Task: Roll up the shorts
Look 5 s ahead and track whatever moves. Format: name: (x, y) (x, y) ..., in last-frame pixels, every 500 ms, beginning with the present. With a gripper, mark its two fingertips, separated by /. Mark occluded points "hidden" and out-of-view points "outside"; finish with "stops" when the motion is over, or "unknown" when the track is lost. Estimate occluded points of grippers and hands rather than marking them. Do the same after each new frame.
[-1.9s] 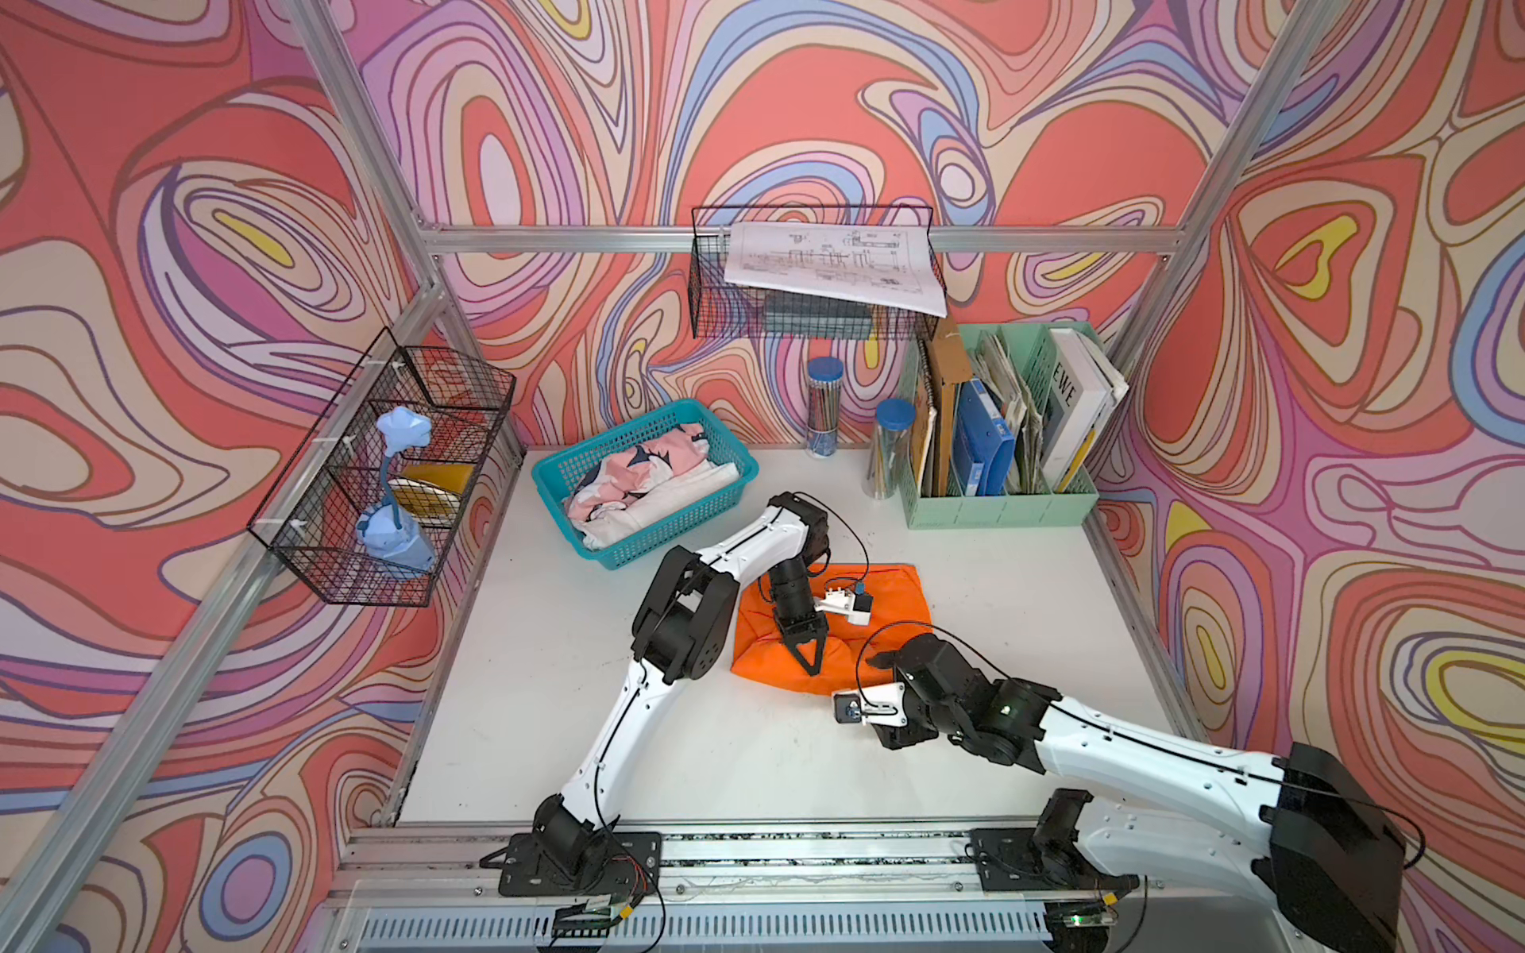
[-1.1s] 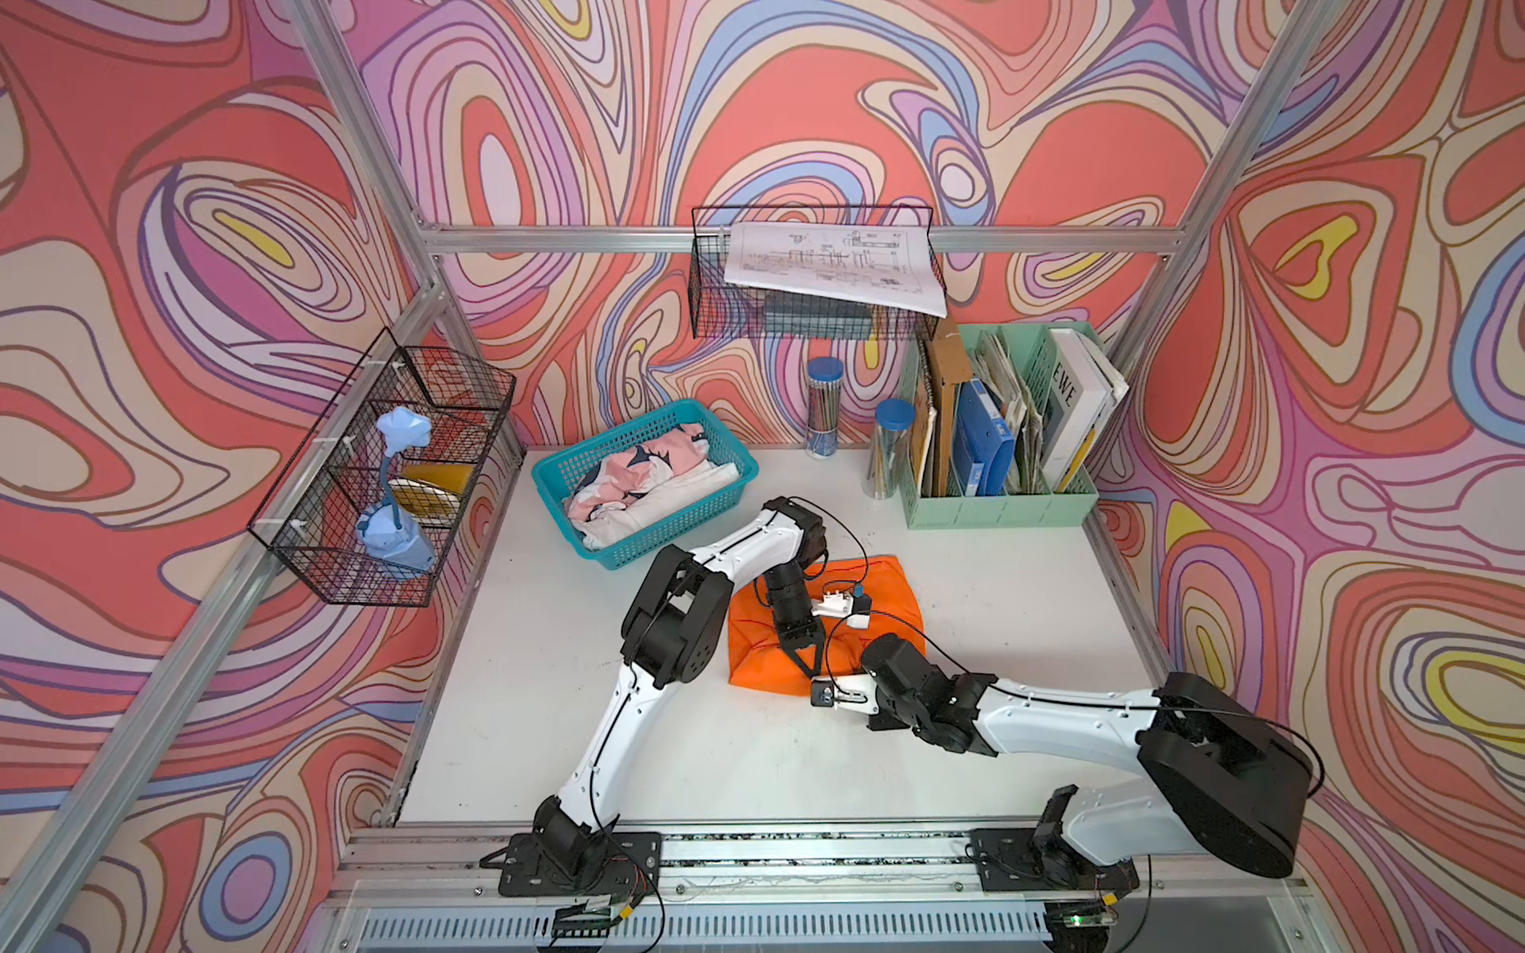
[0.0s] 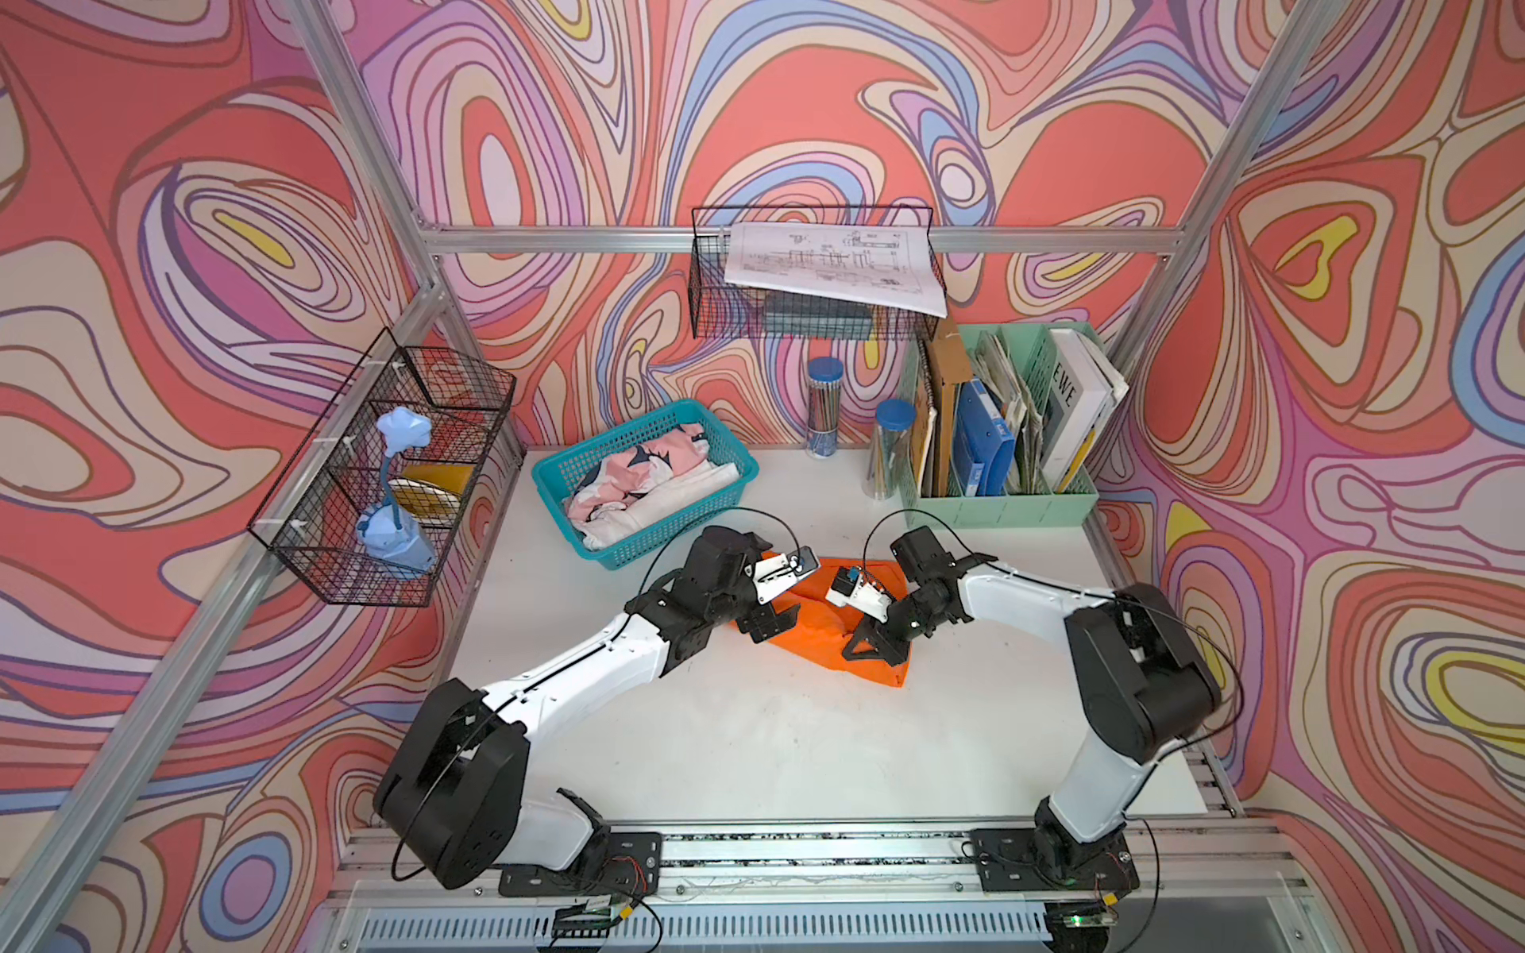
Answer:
orange shorts: (836, 617) (832, 612) (832, 619) (836, 622) (833, 630) (830, 639) (818, 634) (811, 634) (804, 638) stops
robot's left gripper: (770, 549)/(797, 605) (808, 592)/(815, 653) (803, 608)/(804, 667) (806, 627)/(806, 639) (800, 631)/(800, 639) (806, 641)/(807, 647) (797, 646)/(800, 651) (796, 652)/(799, 656) (793, 660)/(796, 663) (791, 662)/(794, 666) (778, 604)/(794, 650)
robot's right gripper: (846, 655)/(848, 652) (851, 653)/(852, 652) (855, 660)/(856, 659) (856, 661)/(858, 660) (888, 617)/(919, 611) (916, 574)/(967, 547) (881, 640)/(911, 578) (867, 701)/(873, 635) (856, 695)/(860, 647) (856, 667)/(858, 650) (857, 656)/(857, 651)

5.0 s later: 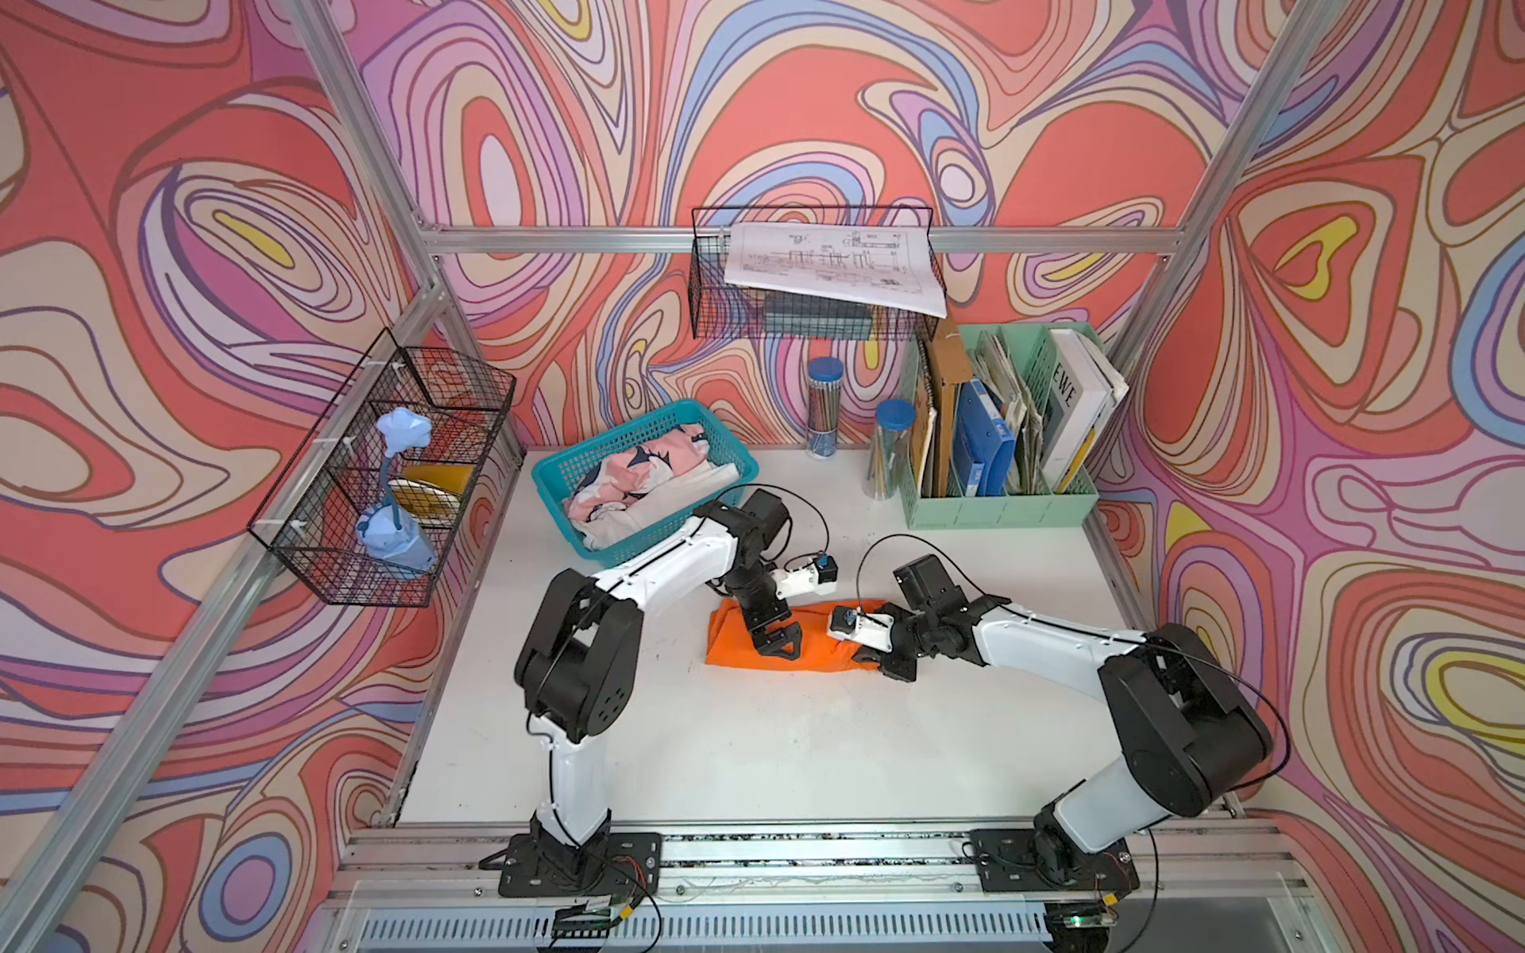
orange shorts: (796, 636) (803, 641) (810, 639) (814, 640) (816, 638) (802, 608) (728, 481) (686, 450) (676, 480) stops
robot's left gripper: (779, 611)/(795, 656) (774, 564)/(792, 624) (811, 617)/(810, 678) (814, 607)/(811, 664) (814, 635)/(813, 644) (796, 581)/(798, 592) (736, 432)/(740, 441) (673, 434)/(678, 443) (656, 470)/(669, 487) (664, 456)/(698, 497) (609, 491)/(671, 513)
robot's right gripper: (856, 656)/(857, 651) (851, 659)/(851, 656) (853, 658)/(854, 657) (857, 666)/(858, 666) (857, 663)/(863, 662) (902, 604)/(939, 600) (909, 593)/(951, 585) (906, 590)/(946, 582) (904, 592)/(943, 584) (902, 593)/(941, 586) (917, 557)/(963, 549)

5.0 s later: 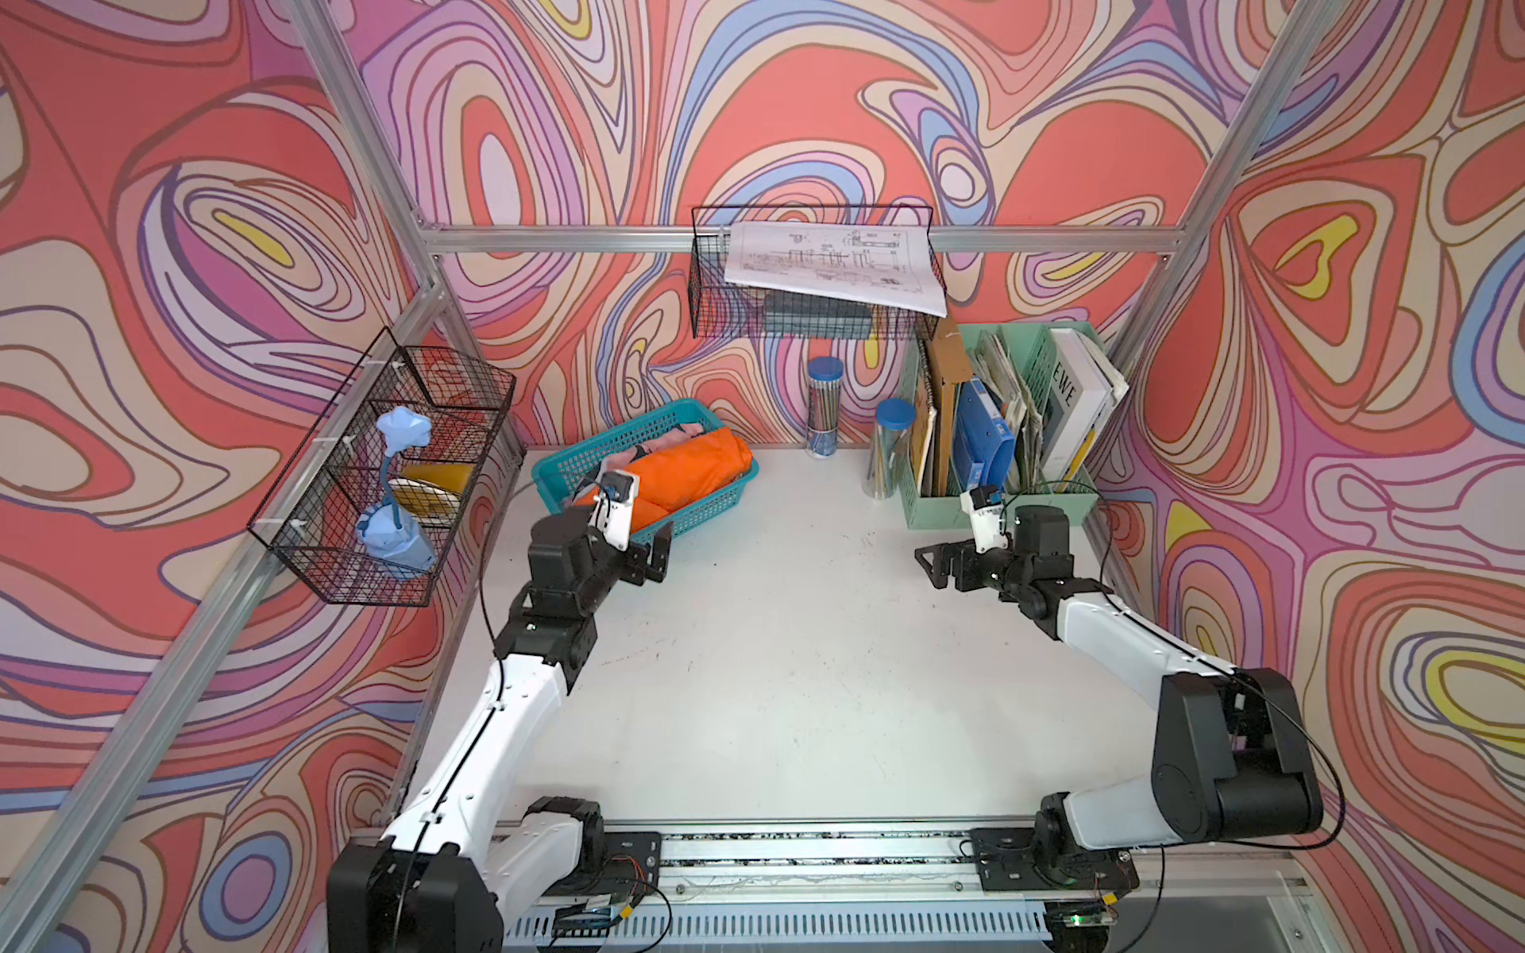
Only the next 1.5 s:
robot's left gripper: (607, 507)/(669, 526) (593, 587)/(649, 590) (582, 581)/(639, 578) (583, 579)/(640, 576)
robot's right gripper: (920, 552)/(967, 544) (959, 568)/(1011, 570) (960, 557)/(1011, 557) (960, 556)/(1011, 556)

